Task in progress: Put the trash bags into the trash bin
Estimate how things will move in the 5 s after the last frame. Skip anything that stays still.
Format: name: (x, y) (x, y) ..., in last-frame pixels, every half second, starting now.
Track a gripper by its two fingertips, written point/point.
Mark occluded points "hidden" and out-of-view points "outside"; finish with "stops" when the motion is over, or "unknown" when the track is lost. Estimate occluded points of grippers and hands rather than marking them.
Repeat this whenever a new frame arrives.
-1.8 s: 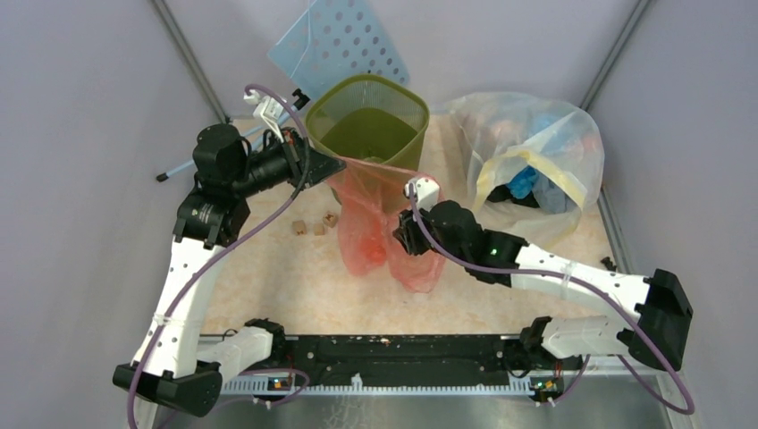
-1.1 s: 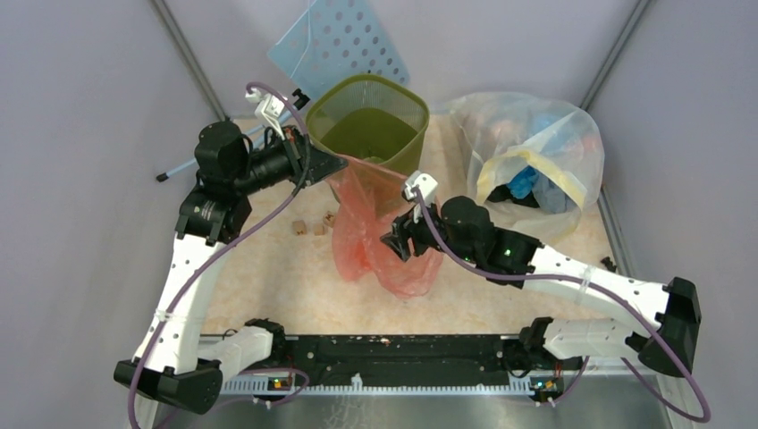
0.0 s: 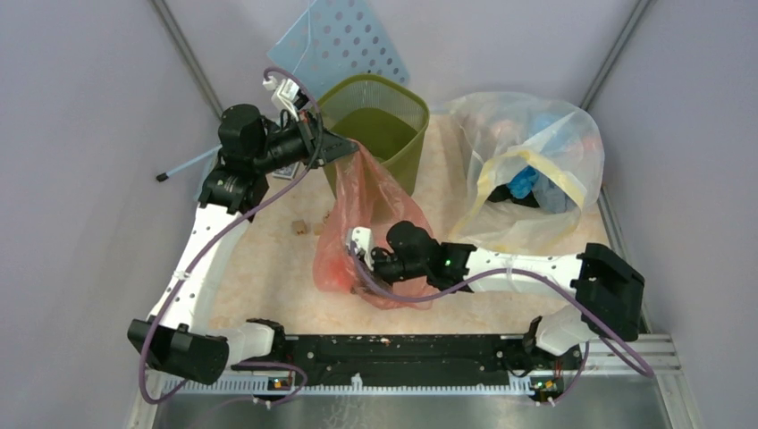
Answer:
red translucent trash bag: (370, 235) (365, 236) (360, 236) (358, 224) (365, 169) (379, 102) (385, 78) (375, 76) (365, 75) (358, 82) (360, 93)
robot's left gripper: (357, 145)/(357, 145) (355, 143)/(355, 143) (353, 150)/(353, 150) (352, 149)/(352, 149) (327, 76)/(327, 76) outside outside outside outside (285, 10)/(285, 10) (298, 34)/(298, 34)
robot's right gripper: (352, 290)/(352, 290) (379, 256)/(385, 248) (401, 224)/(431, 202) (406, 226)/(406, 225) (411, 120)/(412, 119) (434, 17)/(435, 17) outside outside (388, 23)/(389, 23) (369, 45)/(369, 45) (384, 57)/(422, 48)

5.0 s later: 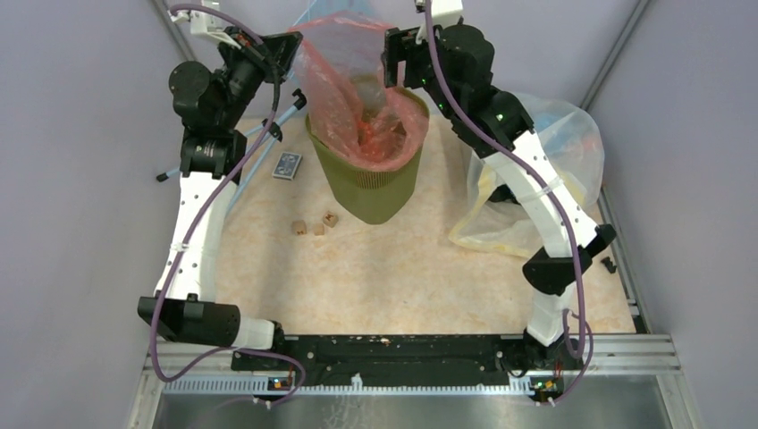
red translucent trash bag: (360, 92) (358, 95) (355, 104) (355, 118) (355, 129) (356, 137) (359, 140) stops
robot's left gripper: (298, 32)/(298, 32) (302, 41)/(302, 41) (299, 58)/(299, 58) (286, 91)/(286, 91) (288, 133)/(288, 133) (286, 132)/(286, 132) (295, 138)/(295, 138) (304, 124)/(304, 124) (309, 124)/(309, 124) stops
robot's right gripper: (383, 55)/(420, 46) (391, 110)/(416, 100) (402, 129)/(403, 129) (419, 146)/(419, 146) (407, 172)/(429, 165) (417, 181)/(418, 181) (424, 181)/(425, 181) (426, 158)/(441, 153) (400, 137)/(413, 127) (381, 157)/(396, 138) (384, 152)/(396, 137)

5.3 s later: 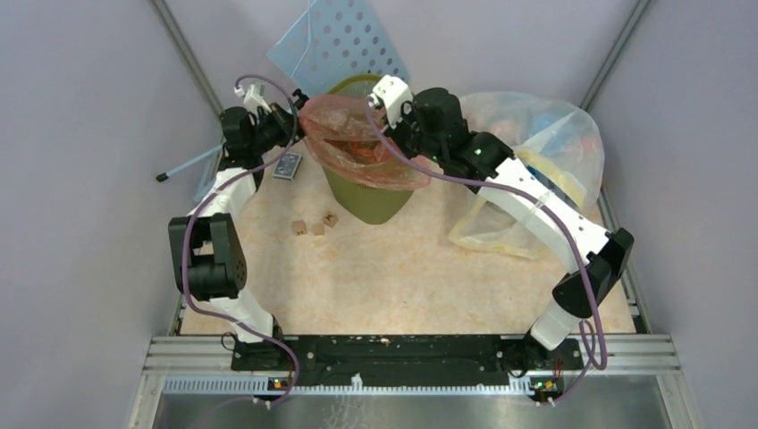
red translucent trash bag: (364, 141) (374, 133) (383, 133) (387, 145) (376, 167) (381, 173) (382, 174) (386, 175) stops
olive green trash bin: (371, 145) (374, 146) (383, 149) (387, 159) (378, 180) (382, 186) (384, 187) (387, 188) stops
robot's left gripper: (316, 123)/(316, 123) (327, 122)/(327, 122) (338, 122)/(338, 122) (345, 123)/(345, 123) (352, 127)/(352, 127) (355, 133)/(355, 133) (356, 134)/(356, 134) (364, 134)/(364, 134) stops
robot's right gripper: (394, 132)/(394, 131) (428, 100)/(428, 100) (446, 97)/(447, 97) (438, 135)/(439, 135) (425, 176)/(425, 176) (445, 144)/(458, 140) (408, 109)/(421, 99) (401, 132)/(404, 130) (415, 116)/(415, 116) (425, 114)/(425, 114) (420, 142)/(420, 142)

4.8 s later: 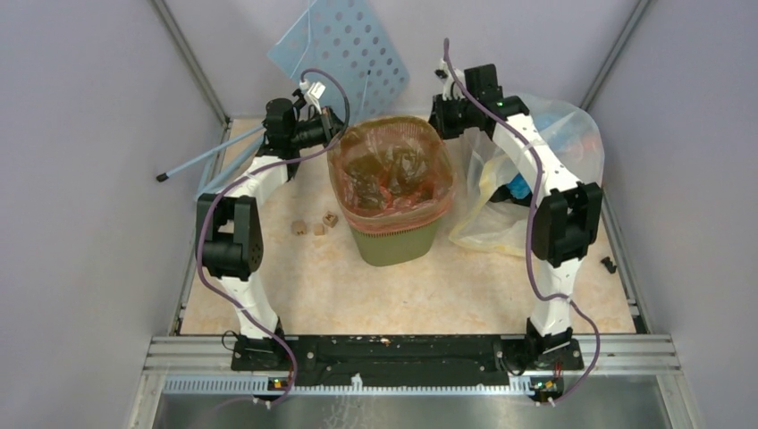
robot's left gripper: (366, 137)/(366, 137) (348, 136)/(357, 132) (291, 128)/(310, 120) (298, 164)/(315, 161) (312, 194)/(322, 190) (328, 211)/(335, 207) (336, 215)/(343, 210) (336, 219)/(344, 215) (334, 218)/(343, 214) (332, 215)/(342, 211) (329, 221)/(342, 218)
robot's right gripper: (421, 138)/(422, 138) (424, 136)/(432, 136) (450, 112)/(475, 113) (414, 152)/(415, 152) (391, 196)/(391, 196) (392, 214)/(392, 213) (391, 228)/(392, 228) (394, 236)/(394, 236) (395, 236)/(396, 236) (391, 223)/(391, 223) (383, 170)/(392, 164)

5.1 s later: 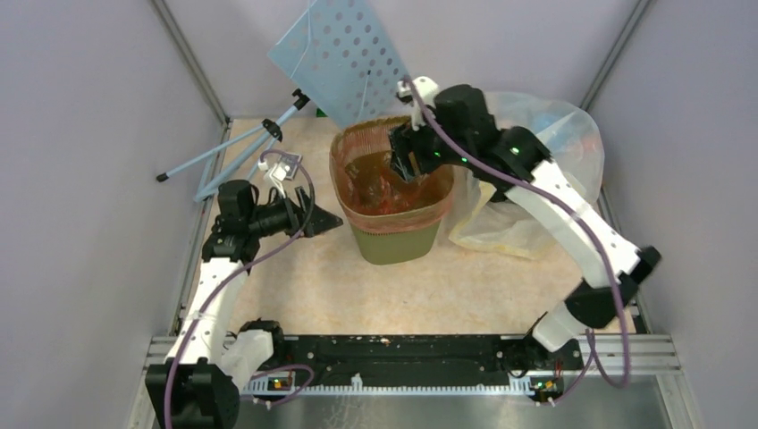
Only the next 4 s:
red translucent trash bag: (392, 174) (392, 174) (390, 164) (389, 154) (391, 140) (392, 133) stops
olive green trash bin: (392, 187) (392, 187) (390, 178) (389, 169) (391, 156) (392, 149) stops
robot's left gripper: (327, 221)/(342, 220) (336, 230)/(351, 235) (355, 251)/(373, 264) (359, 228)/(379, 238) (356, 201)/(380, 212) (321, 224)/(349, 228) (303, 225)/(333, 223) (286, 216)/(318, 213) (276, 216)/(306, 214)
robot's right gripper: (389, 165)/(413, 148) (433, 209)/(460, 185) (429, 253)/(452, 233) (412, 225)/(436, 210) (428, 202)/(456, 189) (460, 232)/(489, 223) (514, 216)/(546, 229) (517, 211)/(549, 219) (507, 204)/(541, 207)

